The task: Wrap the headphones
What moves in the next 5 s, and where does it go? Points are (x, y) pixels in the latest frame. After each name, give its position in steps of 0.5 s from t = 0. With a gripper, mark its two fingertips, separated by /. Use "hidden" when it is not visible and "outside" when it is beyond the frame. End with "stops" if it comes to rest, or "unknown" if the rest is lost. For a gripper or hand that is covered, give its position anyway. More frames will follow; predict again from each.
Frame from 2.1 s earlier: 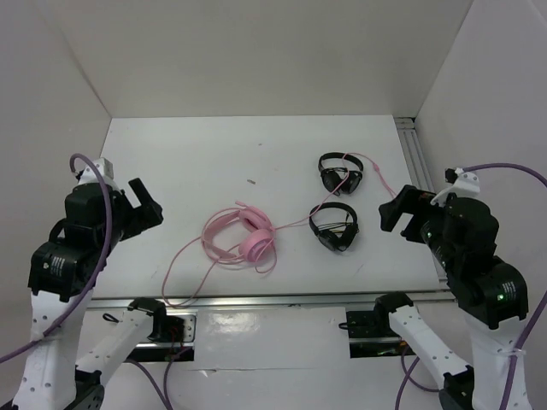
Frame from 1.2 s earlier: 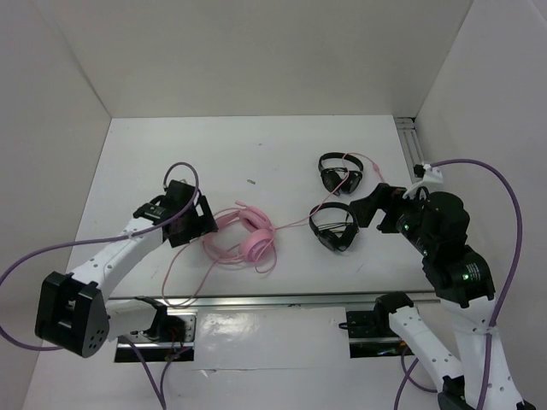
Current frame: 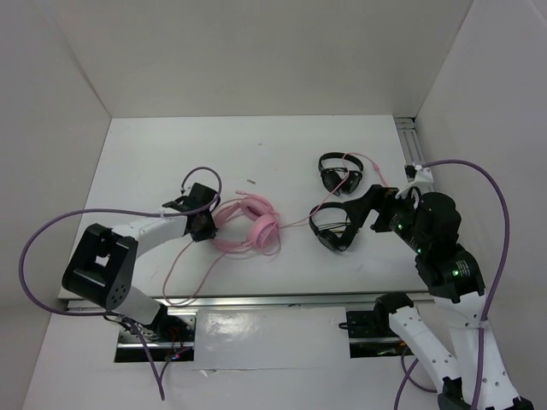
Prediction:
pink headphones: (245, 223) (232, 191) (217, 154) (203, 129) (185, 127) (190, 154) (225, 195) (245, 229) (250, 242) (245, 207) (241, 172)
pink headphone cable: (268, 231) (267, 231) (265, 231) (263, 231) (260, 230) (263, 230) (275, 229) (283, 227) (287, 222) (289, 221) (291, 219)
robot's left gripper: (211, 237)/(211, 237) (193, 196)/(193, 196) (163, 134)/(163, 134) (153, 137)/(154, 137) (137, 138)/(137, 138) (135, 165)/(135, 165) (184, 185)/(184, 185) (217, 199)/(217, 199) (225, 211)/(225, 211) (213, 184)/(213, 184) (197, 158)/(197, 158)
robot's right gripper: (344, 202)/(371, 203) (324, 204)/(343, 193) (278, 203)/(288, 184) (237, 217)/(247, 200) (240, 221)/(242, 217) (243, 216)/(243, 216) (271, 207)/(271, 207) (289, 193)/(289, 193) (284, 182)/(284, 182) (277, 179)/(280, 177) (237, 188)/(243, 180)

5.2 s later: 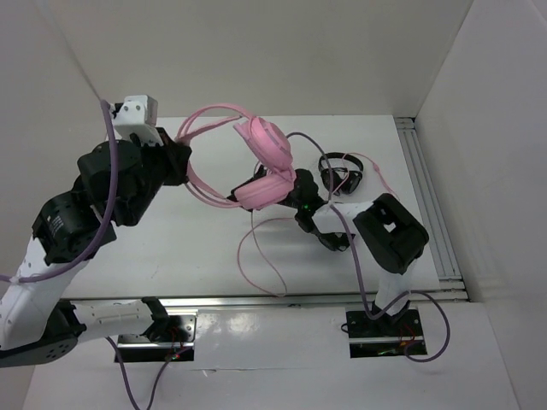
pink headphones: (239, 158) (218, 104) (208, 127) (222, 215) (234, 227) (239, 214) (221, 160) (203, 106) (214, 177) (232, 224) (243, 217)
pink headphone cable: (291, 219) (283, 216) (283, 217) (298, 219) (296, 211) (284, 201) (277, 195) (270, 190) (280, 205) (287, 203) (281, 193)
robot's left gripper: (188, 147)/(188, 147) (159, 106)/(159, 106) (154, 129)/(155, 129) (186, 194)/(186, 194) (210, 202)/(210, 202) (206, 178)/(206, 178) (163, 133)/(163, 133) (151, 105)/(151, 105) (176, 174)/(176, 174) (200, 199)/(200, 199) (211, 191)/(211, 191)
robot's right gripper: (226, 198)/(230, 192) (222, 240)/(222, 239) (222, 257)/(222, 257) (252, 213)/(252, 213) (286, 167)/(286, 167) (240, 181)/(246, 173) (219, 215)/(222, 209) (231, 254)/(231, 254) (222, 238)/(222, 238) (261, 174)/(261, 174) (279, 147)/(284, 144)

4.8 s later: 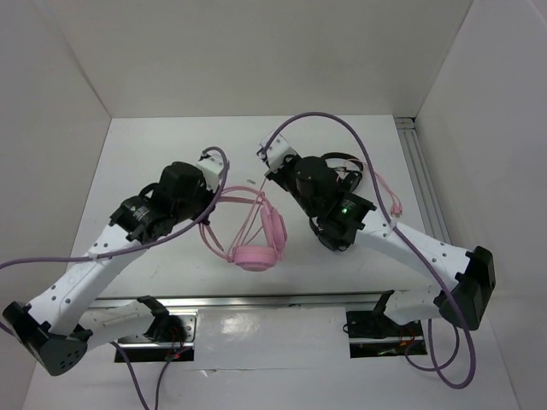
pink headphones: (245, 230) (240, 195) (226, 147) (209, 113) (195, 117) (191, 109) (187, 103) (197, 156) (224, 216) (234, 235) (224, 212)
pink headphone cable: (286, 199) (272, 183) (252, 167) (240, 164) (235, 170) (239, 161) (225, 164) (226, 192) (246, 215) (251, 218) (235, 203)
robot's left gripper: (214, 206)/(214, 206) (204, 164)/(204, 164) (155, 125)/(155, 125) (158, 105)/(158, 105) (155, 143)/(155, 143) (171, 124)/(171, 124) (160, 112)/(160, 112) (158, 155)/(158, 155) (194, 199)/(194, 199) (201, 205)/(201, 205) (189, 182)/(189, 182)
robot's right gripper: (280, 155)/(280, 155) (242, 167)/(249, 158) (226, 207)/(229, 201) (228, 230)/(228, 230) (220, 248)/(220, 248) (254, 216)/(254, 216) (231, 242)/(231, 242) (217, 265)/(217, 265) (250, 198)/(250, 198) (272, 169)/(273, 168) (245, 187)/(247, 184)

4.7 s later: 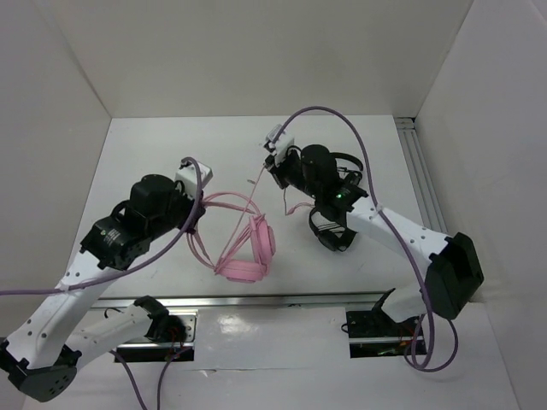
pink headphones: (234, 239) (217, 191) (210, 167) (206, 148) (201, 135) (193, 124) (193, 150) (204, 183) (221, 218) (230, 240) (228, 236)
pink headphone cable: (250, 218) (224, 192) (214, 178) (207, 166) (205, 158) (199, 156) (198, 176) (210, 199) (224, 221) (230, 233) (230, 228)
robot's left gripper: (203, 208)/(203, 208) (172, 163)/(172, 163) (154, 140)/(154, 140) (152, 140)/(152, 140) (140, 135)/(140, 135) (149, 124)/(149, 124) (145, 151)/(145, 151) (155, 189)/(155, 189) (192, 201)/(192, 201) (204, 218)/(204, 218) (203, 206)/(203, 206)
robot's right gripper: (264, 164)/(266, 162) (230, 207)/(234, 200) (217, 222)/(219, 217) (205, 218)/(208, 213) (204, 235)/(206, 232) (220, 258)/(221, 256) (215, 284)/(216, 280) (213, 251)/(214, 247) (223, 190)/(225, 186) (244, 184)/(246, 181) (256, 182)/(267, 169)

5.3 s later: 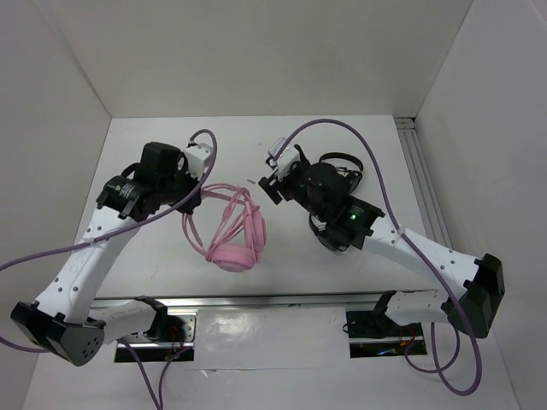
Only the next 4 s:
pink headphones: (227, 229) (249, 203) (264, 193) (266, 178) (265, 170) (269, 174) stops
pink headphone cable: (230, 222) (252, 195) (266, 184) (270, 165) (270, 154) (275, 160) stops
robot's left gripper: (199, 201)/(199, 201) (225, 181)/(225, 181) (248, 172)/(248, 172) (260, 156)/(260, 156) (252, 144)/(252, 144) (259, 144)/(266, 156) (256, 141)/(268, 158) (205, 93)/(233, 100) (97, 179)/(135, 184)
robot's right gripper: (262, 178)/(281, 159) (284, 162)/(316, 146) (280, 192)/(308, 174) (276, 203)/(302, 182) (270, 215)/(295, 192) (270, 215)/(295, 192) (270, 215)/(295, 192) (284, 191)/(315, 173) (372, 167)/(408, 161)

